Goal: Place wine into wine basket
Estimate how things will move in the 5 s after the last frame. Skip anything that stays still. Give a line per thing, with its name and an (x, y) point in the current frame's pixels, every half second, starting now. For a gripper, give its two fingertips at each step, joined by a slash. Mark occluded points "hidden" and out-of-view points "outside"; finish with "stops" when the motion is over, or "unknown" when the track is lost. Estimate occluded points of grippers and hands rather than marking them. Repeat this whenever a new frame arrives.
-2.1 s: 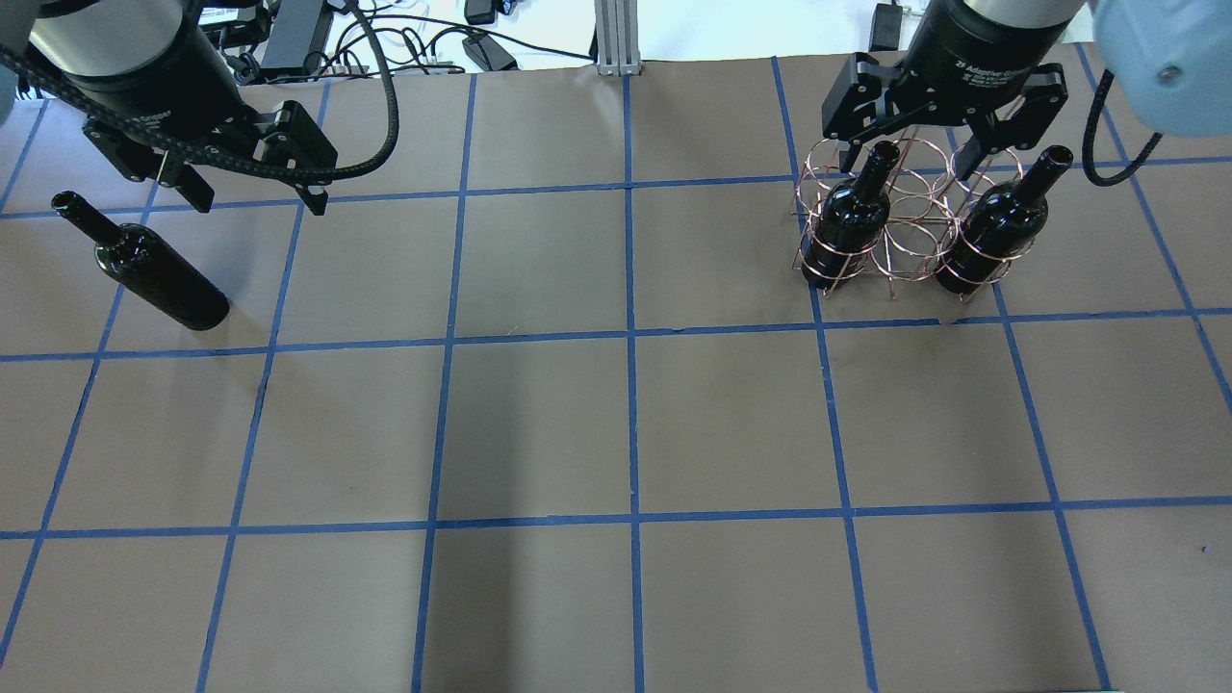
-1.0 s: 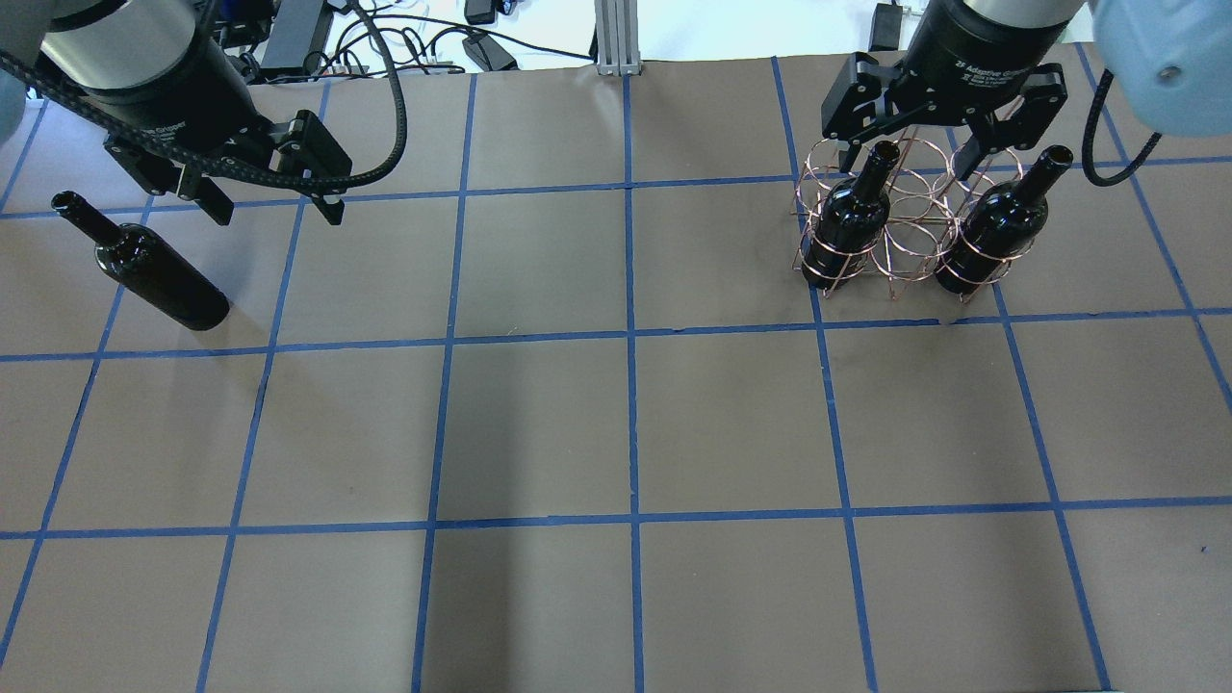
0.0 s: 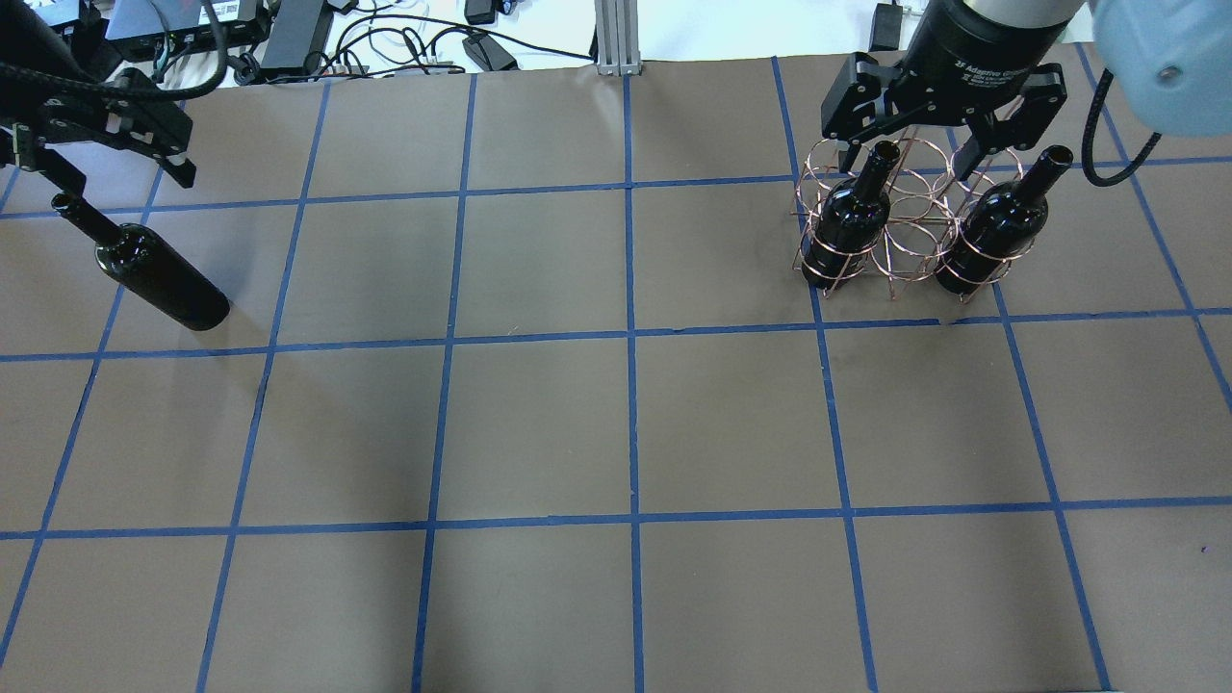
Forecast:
dark wine bottle: (154, 270) (154, 270) (154, 270) (154, 270) (154, 270) (154, 270) (154, 270) (154, 270) (158, 262) (163, 249) (231, 221)
robot's left gripper: (84, 190)/(186, 181) (3, 190)/(100, 176) (12, 168)/(99, 155) (21, 193)/(101, 181) (42, 215)/(118, 203) (60, 227)/(129, 215) (73, 231)/(128, 223) (77, 229)/(125, 221) (85, 229)/(119, 225) (86, 219)/(111, 217) (167, 172)/(195, 169)

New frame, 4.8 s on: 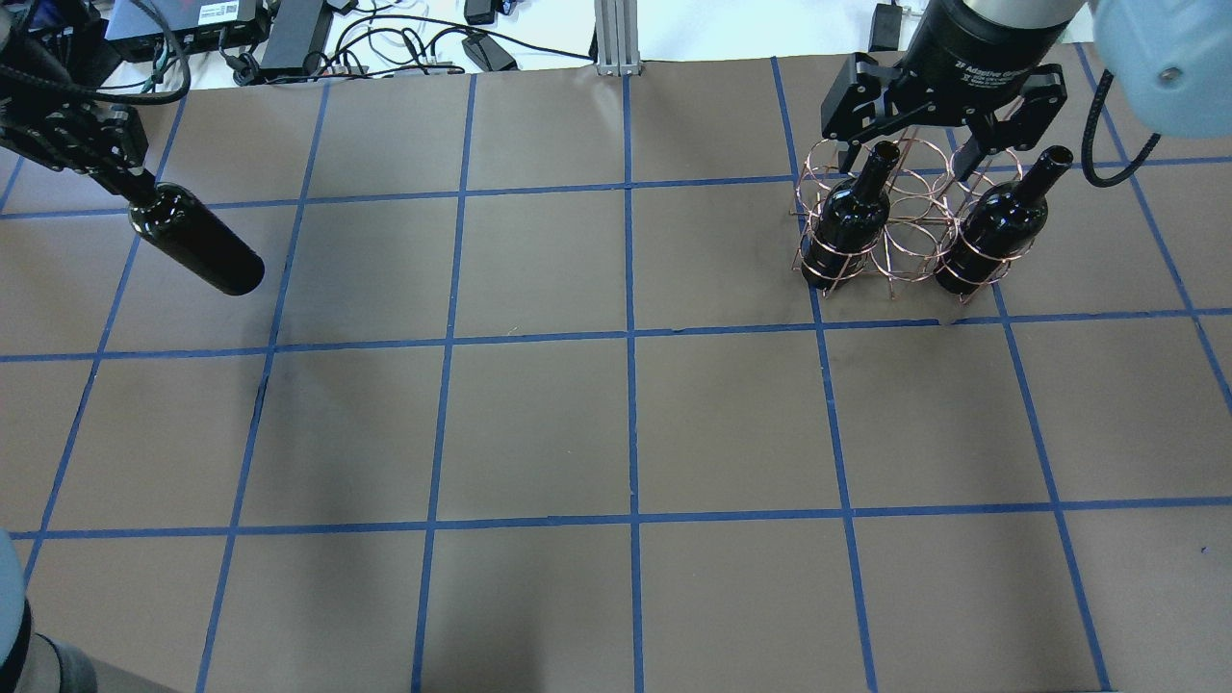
dark wine bottle: (189, 231) (318, 226) (428, 264) (474, 323) (520, 382) (524, 405) (523, 419) (522, 423) stops
robot's left gripper: (125, 186)/(152, 183) (267, 177)/(296, 173) (400, 223)/(429, 218) (469, 292)/(499, 287) (485, 341)/(515, 338) (487, 365)/(517, 362) (489, 383)/(519, 381) (487, 382)/(518, 381) (489, 382)/(519, 381) (492, 388)/(525, 387) (471, 378)/(543, 374)

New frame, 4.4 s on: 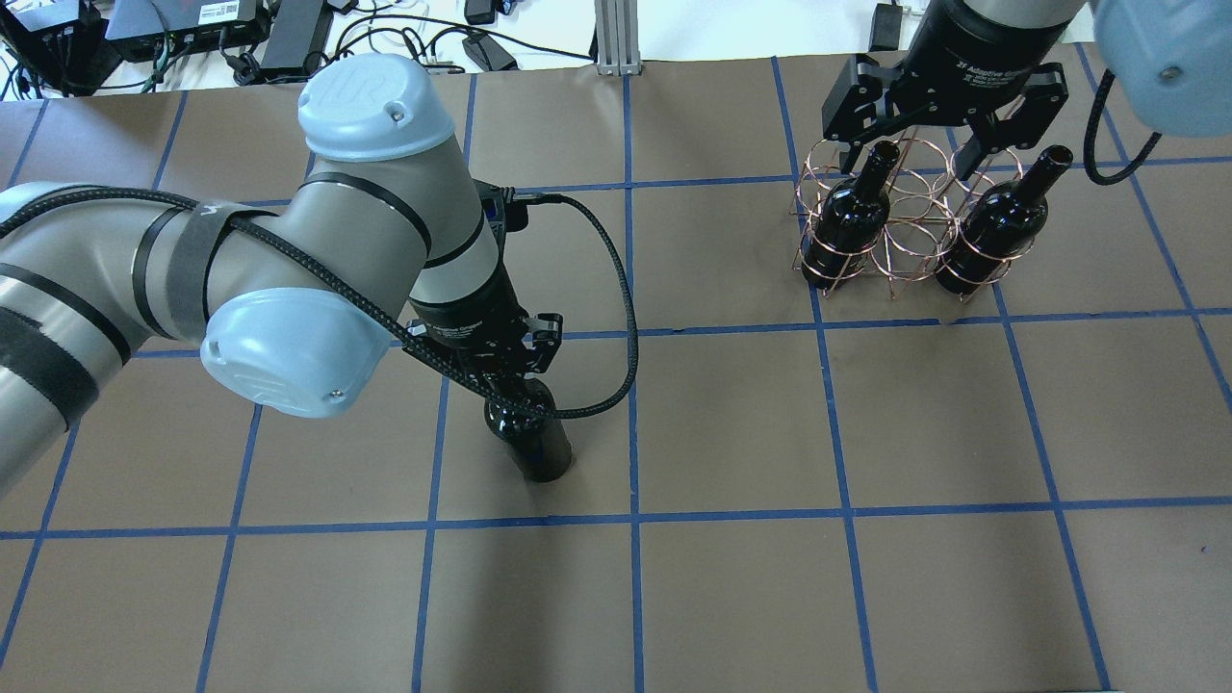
robot's left gripper: (492, 387)/(523, 386) (478, 384)/(538, 382) (433, 312)/(531, 305) (316, 208)/(419, 200) (219, 186)/(321, 175) (186, 186)/(289, 183) (132, 187)/(234, 185) (124, 191)/(225, 189) (132, 198)/(232, 195) stops
robot's right gripper: (849, 164)/(957, 170) (849, 164)/(956, 170) (848, 164)/(956, 170) (847, 168)/(954, 175) (844, 169)/(950, 176) (760, 183)/(863, 195) (623, 233)/(723, 244) (496, 322)/(590, 337) (466, 370)/(551, 381) (476, 383)/(549, 390) (505, 397)/(535, 400)

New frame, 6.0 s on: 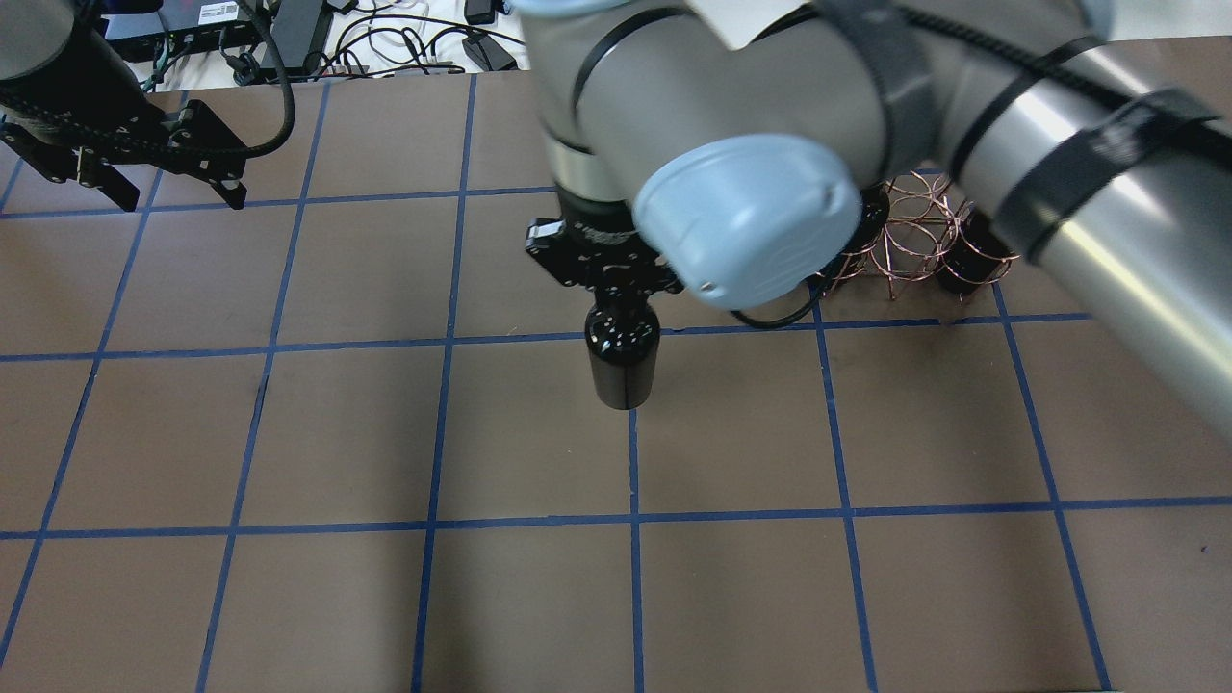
dark wine bottle: (622, 346) (805, 266) (964, 206) (961, 169) (958, 149) (954, 162) (950, 173) (940, 189) (933, 199) (925, 217) (922, 225)
robot's left gripper: (139, 204)/(238, 201) (159, 205)/(258, 203) (254, 214)/(355, 207) (263, 224)/(368, 219) (264, 227)/(368, 224) (266, 235)/(370, 231) (266, 237)/(370, 233) (269, 242)/(372, 238) stops
robot's right gripper: (603, 304)/(638, 307) (824, 204)/(862, 201) (992, 138)/(1031, 130) (1001, 86)/(1038, 77) (986, 80)/(1021, 71) (982, 98)/(1014, 90) (980, 105)/(1012, 96) (968, 125)/(998, 116) (958, 140)/(988, 131) (952, 136)/(1004, 121) (960, 119)/(1059, 94)

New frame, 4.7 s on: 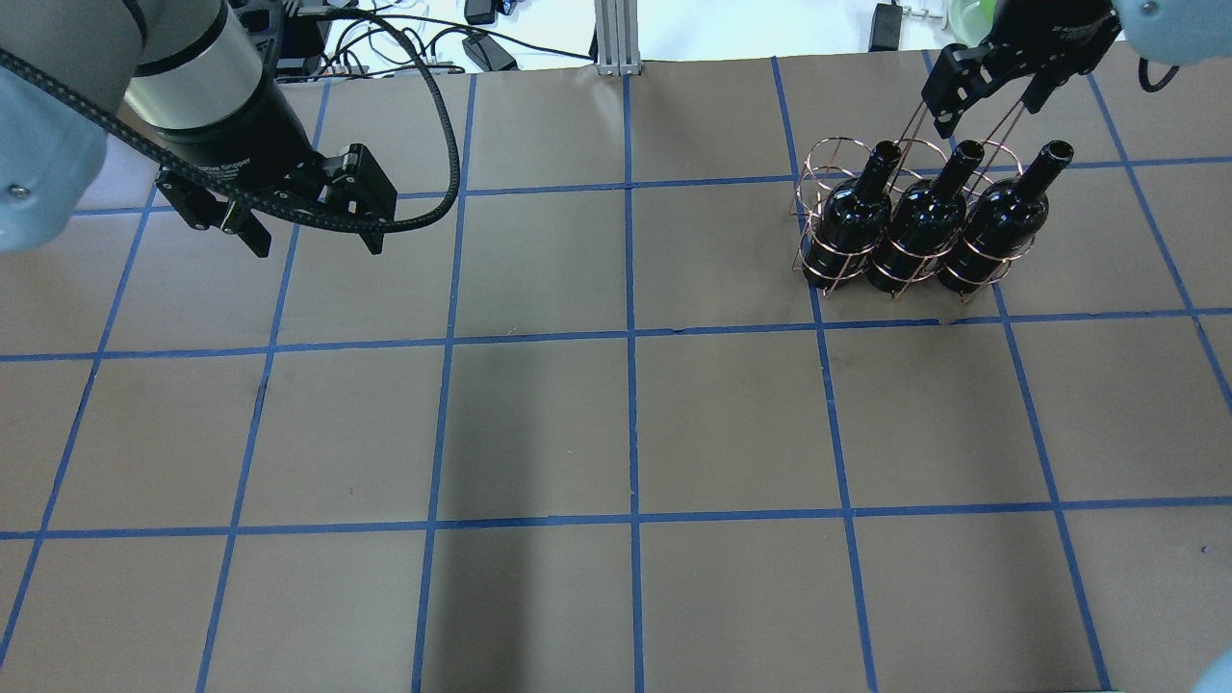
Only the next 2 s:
robot's right gripper: (950, 126)/(1029, 104) (951, 129)/(1058, 108) (861, 175)/(975, 163) (825, 182)/(937, 181) (818, 185)/(930, 188)

